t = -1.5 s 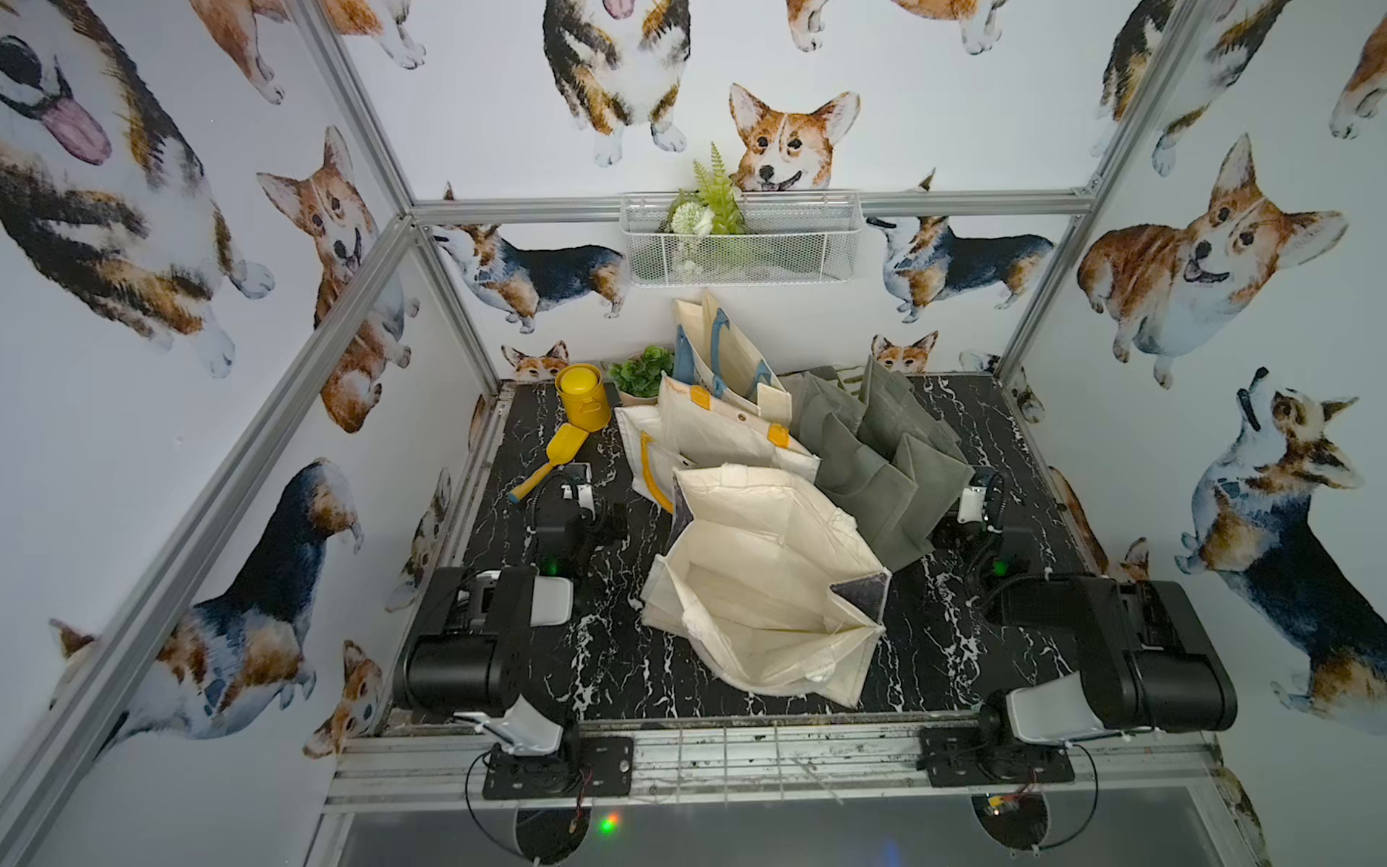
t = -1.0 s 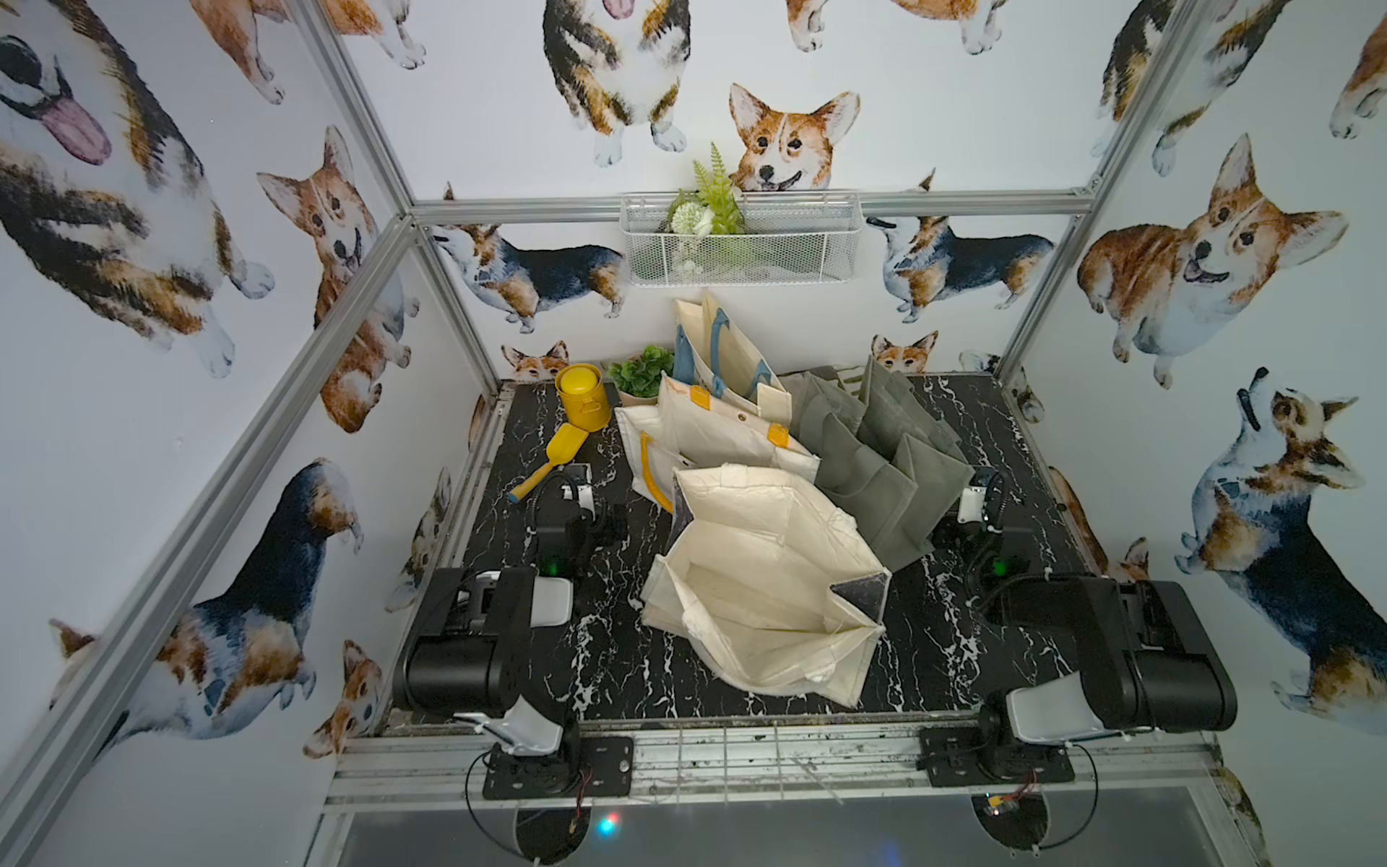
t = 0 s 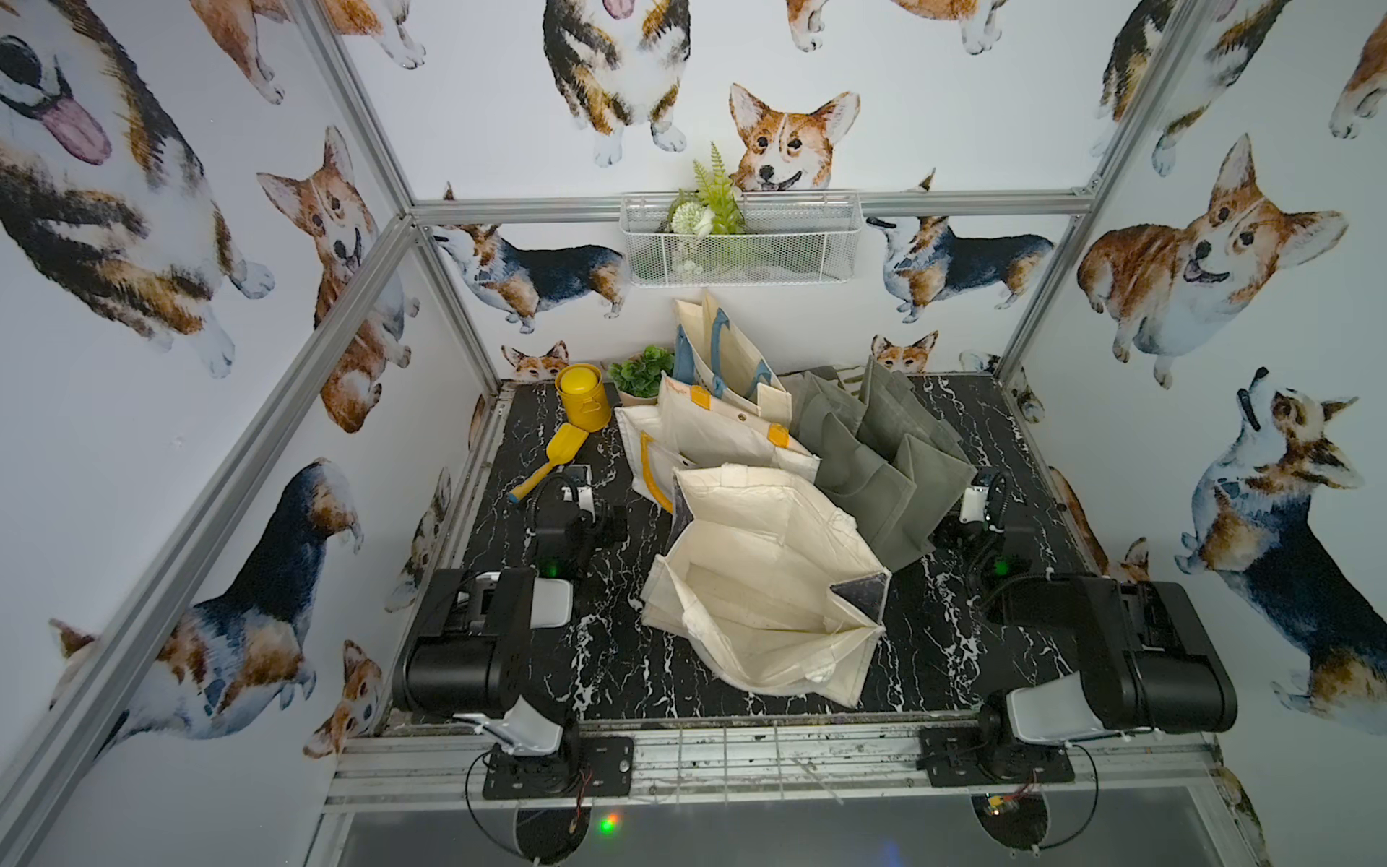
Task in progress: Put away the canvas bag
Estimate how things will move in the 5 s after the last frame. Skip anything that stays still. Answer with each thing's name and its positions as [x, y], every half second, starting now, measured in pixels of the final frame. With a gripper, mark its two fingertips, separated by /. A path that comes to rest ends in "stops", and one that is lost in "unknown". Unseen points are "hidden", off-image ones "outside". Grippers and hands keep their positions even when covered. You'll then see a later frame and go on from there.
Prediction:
robot's left gripper: [568, 498]/[618, 498] [571, 499]/[618, 500] [568, 494]/[615, 495] [519, 451]/[584, 451] [628, 442]/[678, 480] [730, 472]/[763, 530] [770, 480]/[796, 542] [774, 527]/[795, 588] [737, 597]/[741, 670] [739, 626]/[729, 698] [754, 623]/[754, 631]
robot's right gripper: [920, 498]/[970, 500] [918, 499]/[967, 500] [921, 494]/[971, 495] [967, 455]/[1030, 458] [958, 475]/[1010, 469] [917, 575]/[947, 556] [902, 586]/[924, 564] [856, 588]/[873, 564] [837, 566]/[841, 561] [839, 570]/[842, 565] [840, 580]/[850, 563]

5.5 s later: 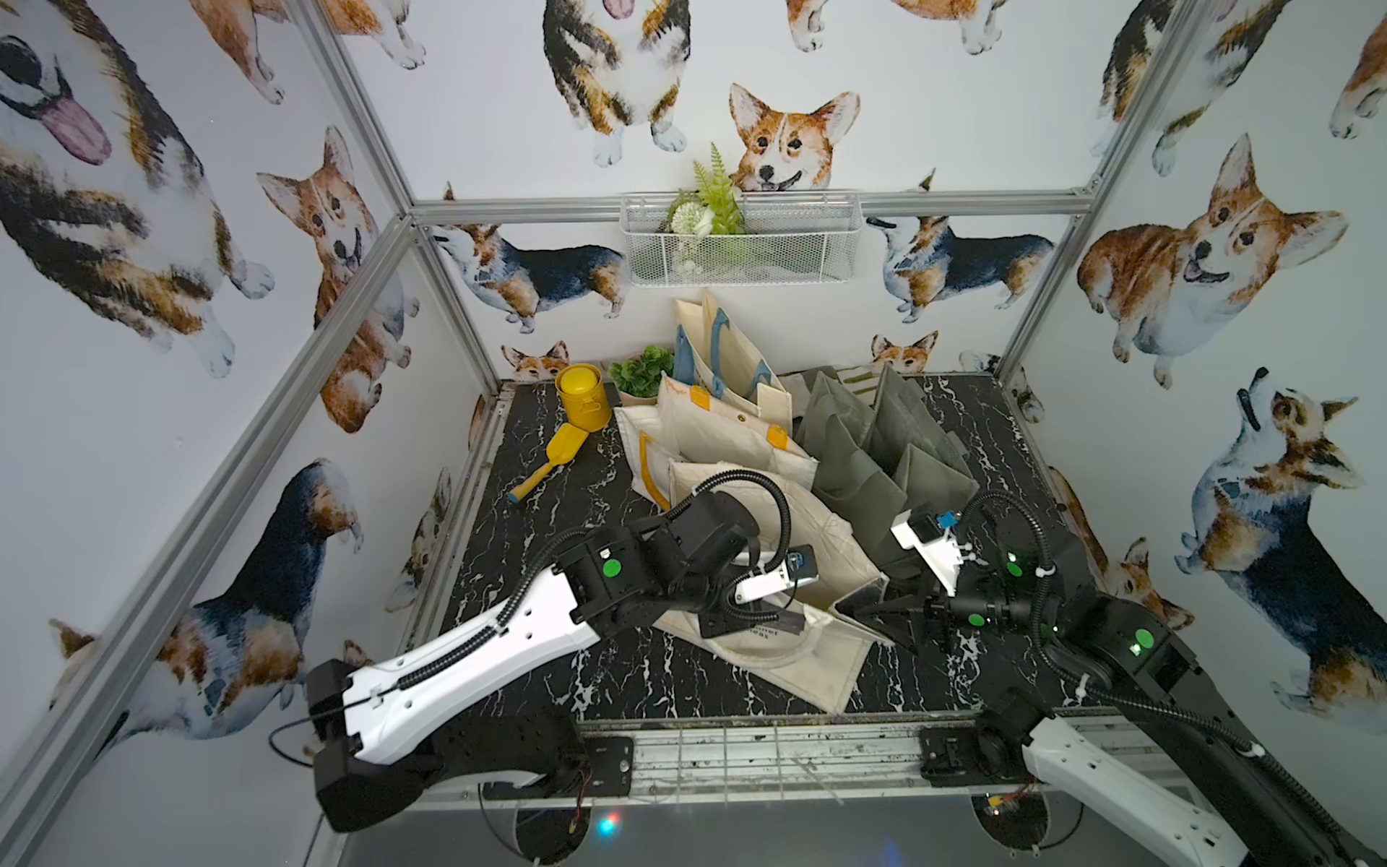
robot's left gripper: [765, 590]/[766, 591] [757, 573]/[758, 574] [758, 559]/[758, 560] [767, 555]/[768, 556] [776, 544]/[777, 545] [778, 550]/[779, 551] [773, 531]/[792, 580] [806, 498]/[818, 562] [837, 505]/[844, 572] [830, 514]/[836, 556] [815, 483]/[830, 556]
robot's right gripper: [857, 613]/[871, 576] [859, 627]/[872, 583] [862, 633]/[874, 579] [855, 634]/[869, 580] [869, 641]/[881, 576] [866, 604]/[876, 579] [867, 573]/[868, 571] [866, 572]/[866, 569] [860, 564]/[861, 561] stops

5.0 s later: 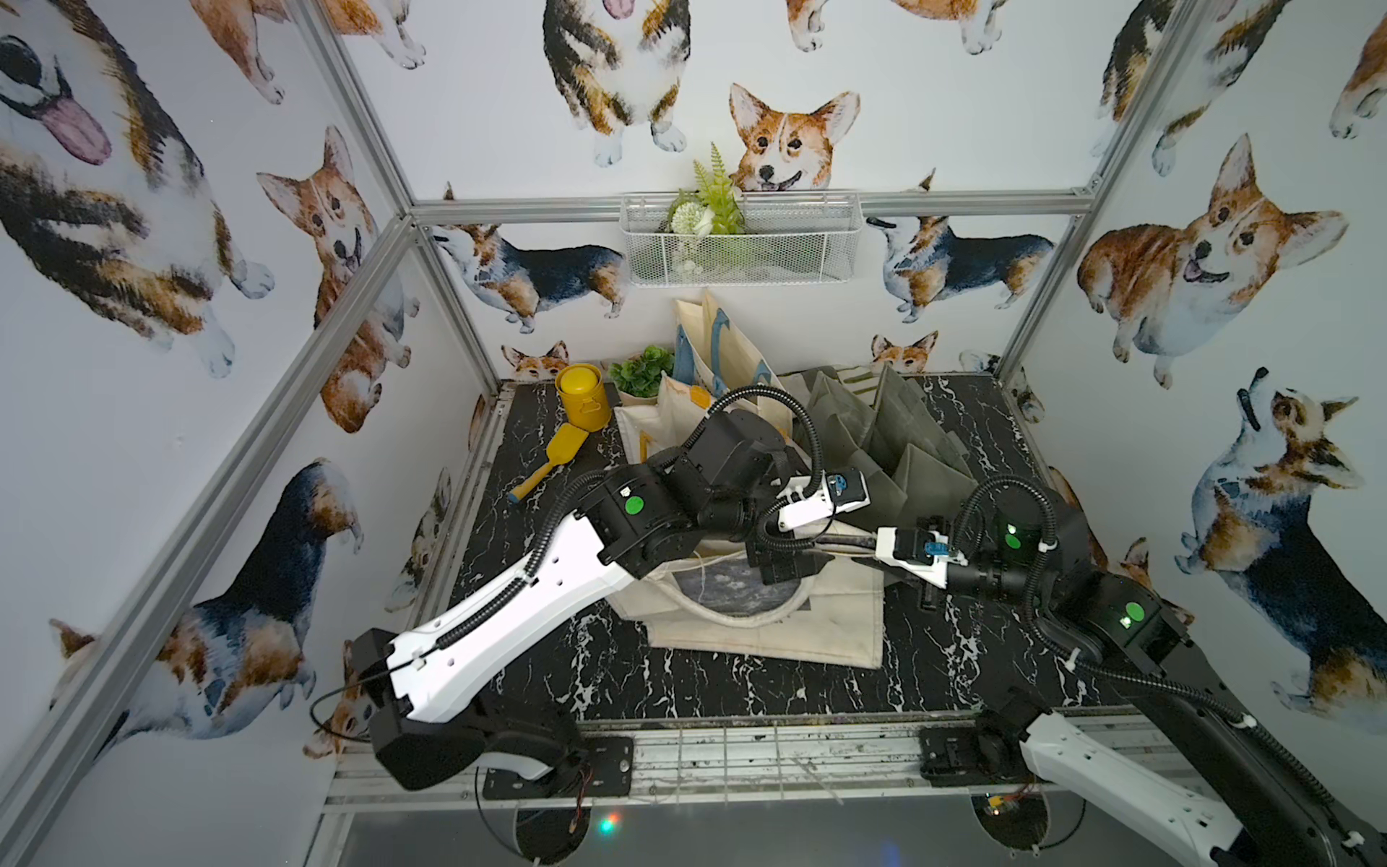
cream canvas bag with dark print: [754, 583] [754, 579] [749, 575] [736, 557] [726, 542] [748, 533] [763, 546] [767, 549] [767, 551] [772, 553] [761, 544]
robot's left gripper: [814, 482]/[830, 555] [828, 526]/[831, 541] [808, 518]/[810, 525] [756, 472]/[759, 479] [720, 456]/[725, 461] [639, 415]/[694, 475] [722, 444]/[749, 527] [779, 435]/[792, 512] [767, 443]/[779, 489] [774, 492]/[774, 494] [736, 477]/[737, 480]
robot's right gripper: [854, 555]/[854, 552] [850, 540]/[851, 536] [839, 579]/[848, 537] [832, 582]/[838, 555] [835, 562]/[836, 558] [854, 538]/[855, 534] [859, 539]/[860, 535] [860, 534]/[861, 530] [858, 525]/[859, 521] [860, 534]/[861, 526] [850, 540]/[857, 518]

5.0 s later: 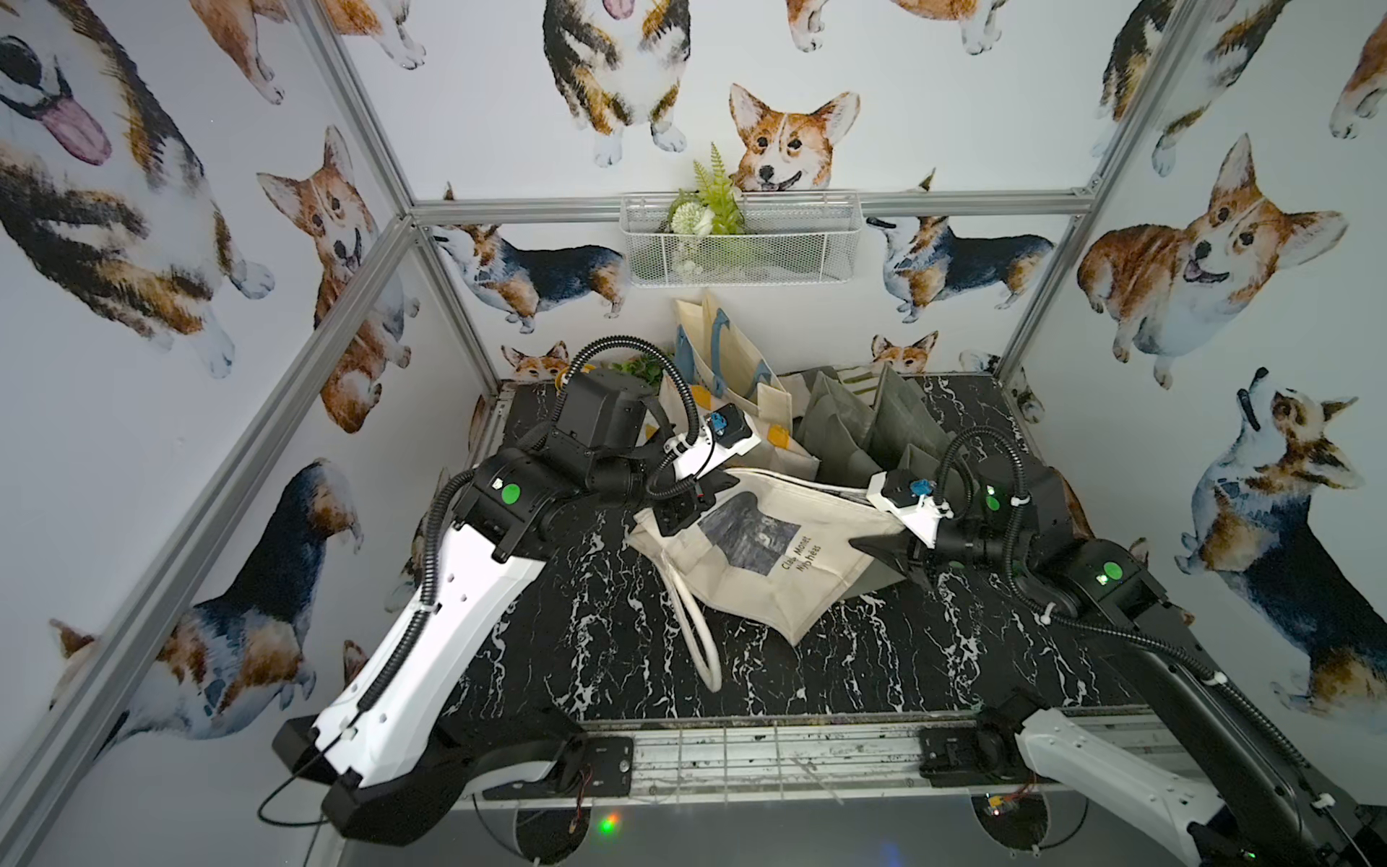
robot's left gripper: [736, 477]/[737, 480] [732, 459]/[754, 516] [782, 469]/[798, 521] [762, 474]/[762, 477] [749, 458]/[750, 460] [734, 481]/[734, 483] [720, 507]/[721, 510] [718, 507]/[719, 510] [721, 486]/[722, 489] [712, 441]/[726, 498] [753, 450]/[760, 516]
robot's right gripper: [850, 540]/[857, 518] [847, 500]/[848, 498] [845, 512]/[845, 510] [845, 548]/[855, 503] [837, 561]/[850, 507] [856, 539]/[876, 475] [833, 548]/[840, 488] [832, 548]/[834, 505] [843, 530]/[843, 529] [858, 520]/[858, 519] [846, 516]/[846, 514]

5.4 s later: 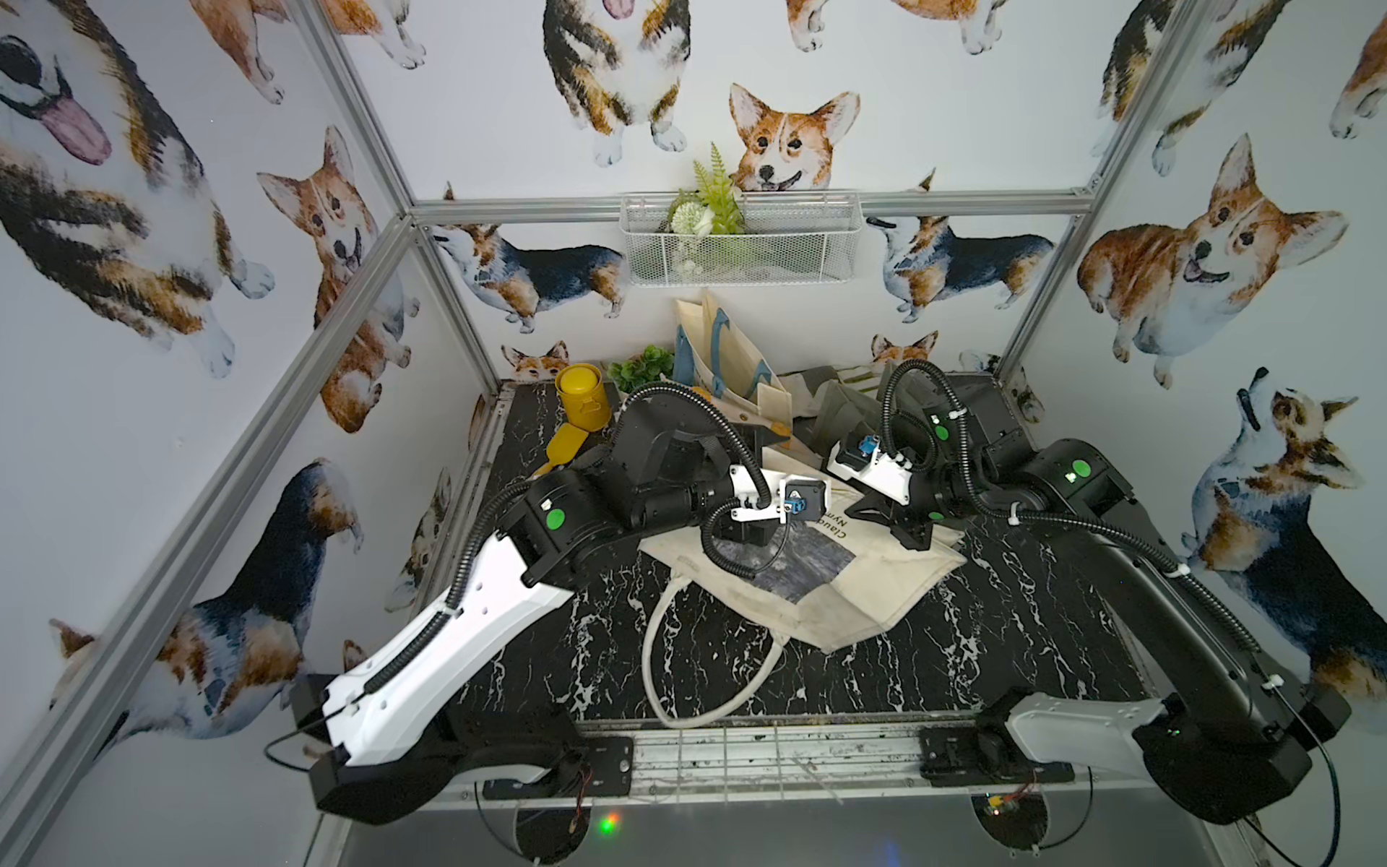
cream canvas bag with dark print: [795, 551] [804, 556] [792, 551] [783, 544] [784, 548] [784, 553] [781, 553] [770, 554] [778, 527] [768, 512] [765, 525]
robot's left gripper: [786, 439]/[787, 503] [764, 476]/[764, 476] [734, 481]/[735, 482] [718, 447]/[734, 500] [762, 447]/[772, 514] [785, 440]/[794, 503] [779, 450]/[791, 508] [782, 493]/[782, 496] [737, 456]/[738, 459] [716, 438]/[717, 441] [778, 433]/[790, 491]
robot's right gripper: [847, 512]/[848, 510] [850, 510]/[851, 508] [869, 541]/[877, 513] [872, 530]/[873, 528] [869, 525]/[870, 523] [861, 526]/[862, 524] [864, 527]/[865, 526] [856, 540]/[863, 507] [840, 519]/[853, 473] [849, 465]/[849, 464] [823, 479]/[824, 477]

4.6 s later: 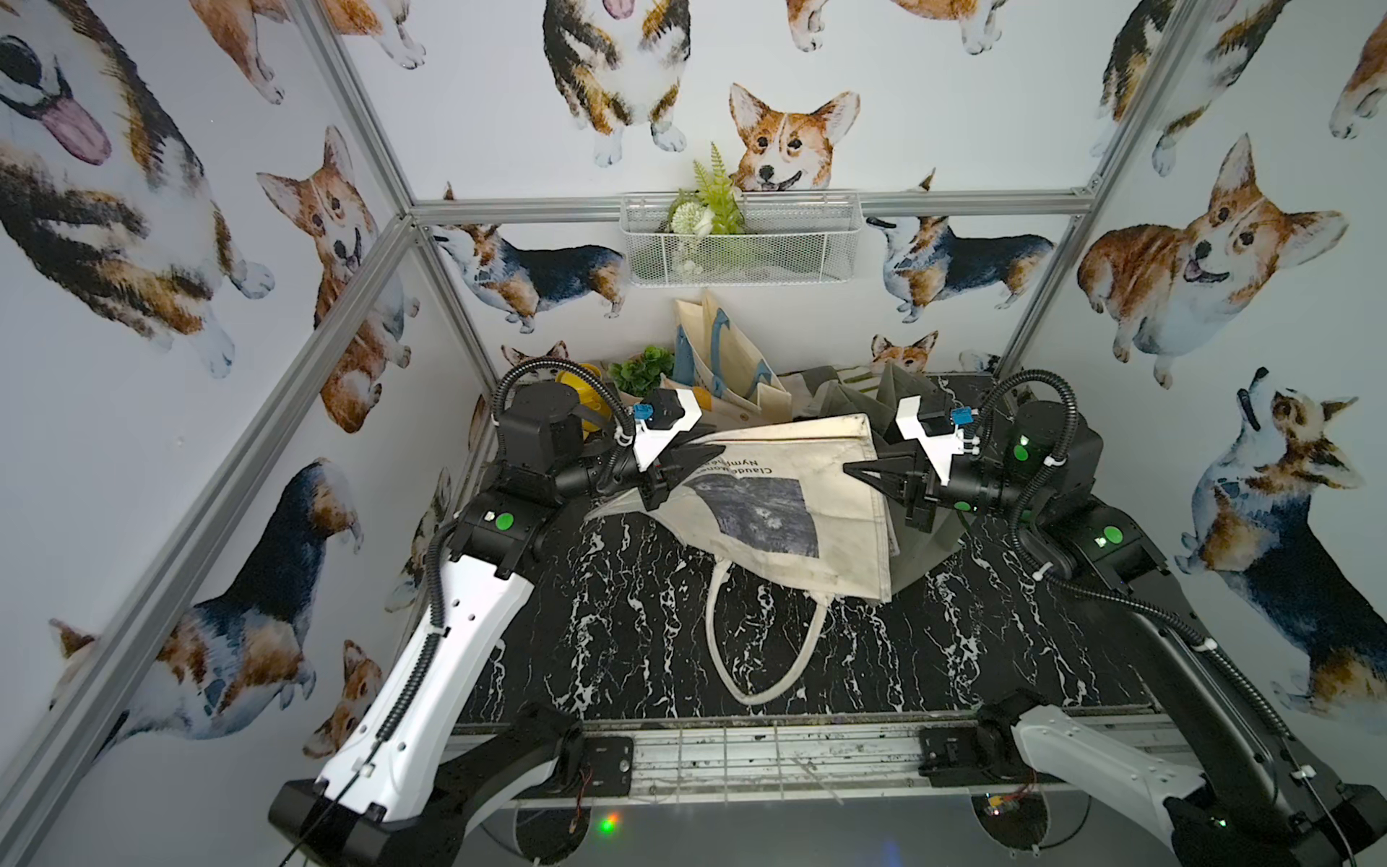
cream canvas bag with dark print: [765, 509] [765, 529] [760, 535] [717, 533] [647, 538] [591, 516] [599, 498] [607, 479] [615, 496] [607, 551] [607, 568]
white bag with yellow handles: [711, 449] [711, 449] [711, 449] [712, 450] [715, 459] [718, 464] [730, 463] stops
robot's left gripper: [714, 429]/[723, 449] [783, 432]/[794, 490] [766, 481]/[767, 485] [712, 474]/[713, 476] [623, 483]/[624, 485] [564, 454]/[566, 456] [587, 410]/[588, 413] [611, 458]/[612, 460] [621, 530]/[622, 533] [642, 581]/[643, 583] [652, 589]/[668, 639]
robot's right gripper: [846, 464]/[847, 462] [824, 481]/[824, 479] [825, 504]/[829, 484] [812, 527]/[813, 520] [785, 507]/[796, 474] [727, 561]/[727, 531] [631, 541]/[633, 527] [600, 498]/[609, 490] [639, 493]/[652, 489] [690, 500]/[707, 500] [707, 519]/[726, 517]

